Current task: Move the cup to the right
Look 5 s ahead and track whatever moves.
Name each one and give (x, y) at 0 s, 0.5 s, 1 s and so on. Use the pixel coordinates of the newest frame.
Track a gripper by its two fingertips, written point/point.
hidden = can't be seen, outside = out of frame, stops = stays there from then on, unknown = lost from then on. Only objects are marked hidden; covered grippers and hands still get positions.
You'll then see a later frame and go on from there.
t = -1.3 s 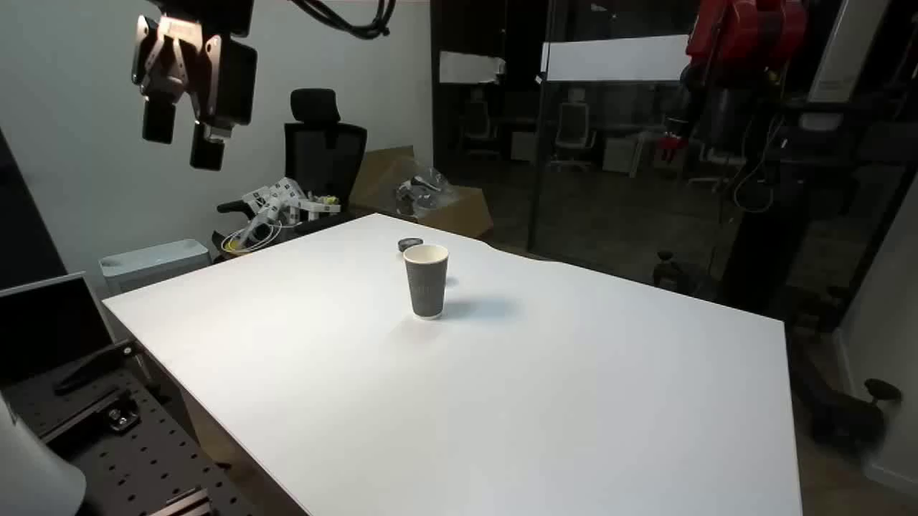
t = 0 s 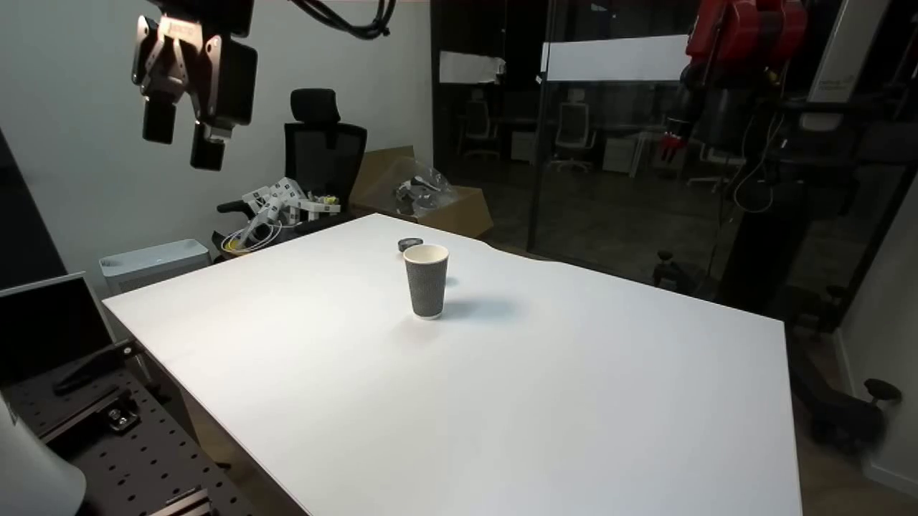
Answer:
gripper: (208, 170)/(163, 144) (302, 165)/(257, 148) (382, 170)/(338, 158) (395, 174)/(352, 161) (420, 225)/(385, 206) (435, 243)/(401, 225) (458, 240)/(431, 223) (459, 255)/(434, 238) (456, 267)/(433, 249) (452, 275)/(430, 259) (445, 278)/(436, 271)

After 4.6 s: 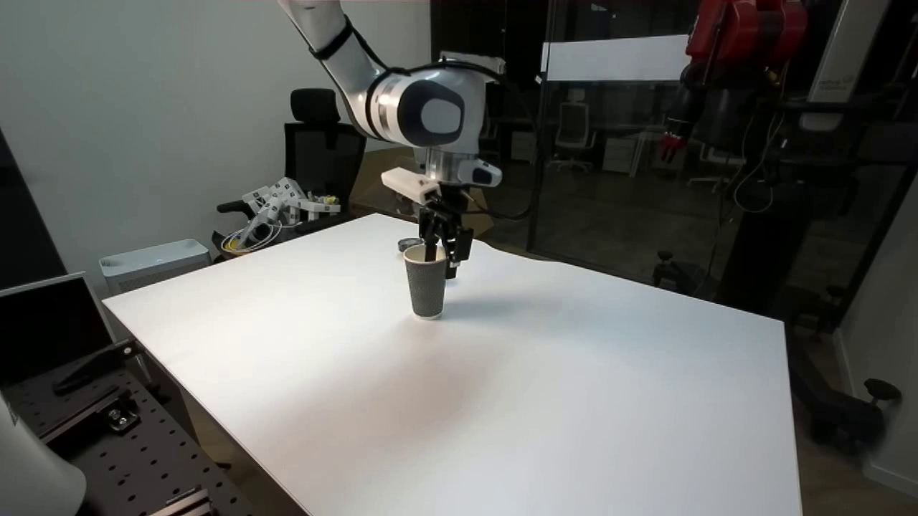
gray paper cup: (426, 280) (426, 279) (429, 275) (447, 259) (462, 259) (470, 290) (472, 325) (487, 335) (490, 334) (494, 334) (499, 334)
gripper: (450, 277)/(432, 262) (443, 277)/(437, 272) (441, 271)/(440, 270) (457, 253)/(456, 253) (477, 253)/(477, 252) (474, 296)/(473, 295) (472, 331)/(472, 330) (489, 338)/(489, 337) (495, 337)/(495, 334) (493, 359)/(495, 338) (502, 329)/(503, 298)

